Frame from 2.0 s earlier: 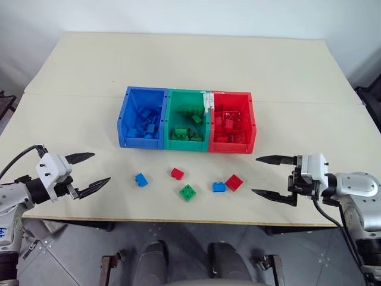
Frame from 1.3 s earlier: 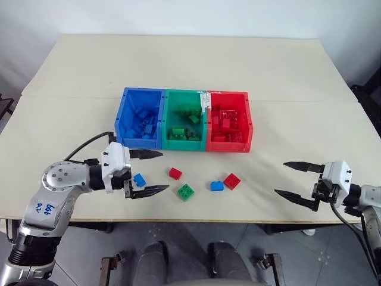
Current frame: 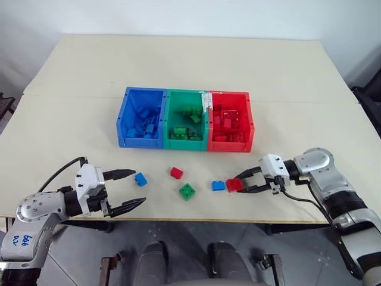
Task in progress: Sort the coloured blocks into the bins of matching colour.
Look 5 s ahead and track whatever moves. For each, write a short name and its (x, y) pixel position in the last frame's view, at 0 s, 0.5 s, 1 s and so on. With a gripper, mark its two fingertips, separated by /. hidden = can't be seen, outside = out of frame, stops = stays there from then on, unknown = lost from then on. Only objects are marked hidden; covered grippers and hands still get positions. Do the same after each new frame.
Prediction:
large red block: (234, 185) (239, 111) (242, 116) (232, 114) (232, 114) (229, 114) (226, 114) stops
blue block: (218, 185) (216, 186) (220, 188) (214, 186) (214, 187) (210, 188) (150, 132) (133, 132) stops
green block: (187, 191) (185, 192) (189, 193) (183, 192) (182, 194) (180, 194) stops
small red block: (177, 173) (174, 174) (179, 175) (172, 175) (171, 175) (170, 176) (167, 176) stops
blue block: (141, 179) (138, 180) (142, 181) (136, 182) (135, 184) (133, 185) (130, 185) (126, 188) (130, 186) stops
left gripper: (136, 172)/(146, 198) (147, 147)/(161, 172) (155, 156)/(167, 182) (163, 159)/(168, 189) (126, 178)/(136, 205) (124, 176)/(138, 203) (107, 163)/(130, 182) (95, 170)/(121, 184) (132, 160)/(147, 185) (157, 156)/(165, 185) (120, 178)/(132, 203)
right gripper: (235, 178)/(237, 191) (247, 110)/(237, 124) (258, 120)/(246, 143) (288, 167)/(280, 195) (221, 174)/(223, 203) (211, 182)/(211, 193) (155, 128)/(151, 139) (136, 102)/(124, 122) (214, 144)/(210, 175) (251, 160)/(248, 189) (177, 178)/(188, 208)

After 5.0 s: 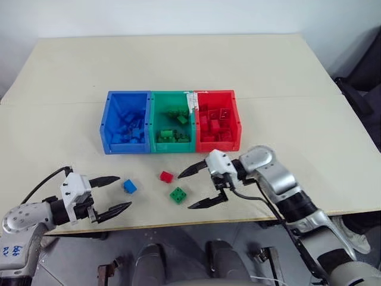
large red block: (224, 114) (223, 114) (223, 114) hidden hidden (221, 114) (225, 114) (227, 114) (227, 114) (233, 114) (232, 114)
green block: (178, 195) (176, 198) (174, 147) (173, 110) (164, 131) (163, 131) (167, 130) (170, 130) (169, 130) (175, 129) (173, 129)
small red block: (166, 177) (165, 178) (165, 178) (163, 179) (164, 179) (163, 179) (167, 178) (169, 177) (174, 167) (217, 94) (223, 114)
blue block: (130, 187) (128, 187) (127, 187) (126, 190) (127, 190) (126, 189) (130, 187) (132, 185) stops
left gripper: (120, 178)/(132, 203) (121, 177)/(135, 204) (126, 161)/(142, 184) (117, 152)/(137, 171) (108, 160)/(125, 182) (107, 175)/(116, 202) (160, 161)/(162, 190) (169, 170)/(168, 189) (174, 161)/(174, 172) (212, 91)/(220, 101) (208, 92)/(221, 116)
right gripper: (177, 178)/(188, 208) (173, 190)/(179, 204) (179, 139)/(177, 155) (186, 99)/(179, 118) (210, 128)/(206, 159) (244, 167)/(245, 200) (249, 167)/(247, 199) (249, 171)/(245, 204) (251, 165)/(244, 196) (283, 138)/(261, 160) (292, 126)/(266, 148)

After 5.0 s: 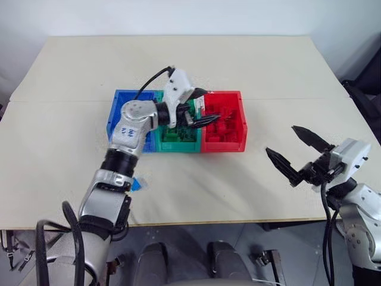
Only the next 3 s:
large red block: (232, 114) (226, 114) (225, 114) (220, 114) (223, 114) stops
green block: (173, 129) (168, 130) (167, 130) (163, 130) (166, 130) stops
small red block: (223, 114) (214, 116) (213, 116) (208, 116) (211, 116) stops
blue block: (135, 184) (131, 186) (130, 186) (127, 188) (129, 172) (128, 143) (127, 122)
left gripper: (208, 92)/(221, 116) (99, 145)/(118, 167) (70, 180)/(90, 200) (121, 176)/(137, 196) (125, 164)/(137, 176) (125, 134)/(140, 145) (127, 99)/(146, 116)
right gripper: (292, 126)/(266, 148) (236, 144)/(228, 175) (223, 160)/(224, 192) (224, 169)/(227, 203) (229, 158)/(226, 192) (242, 135)/(229, 164) (252, 123)/(234, 150)

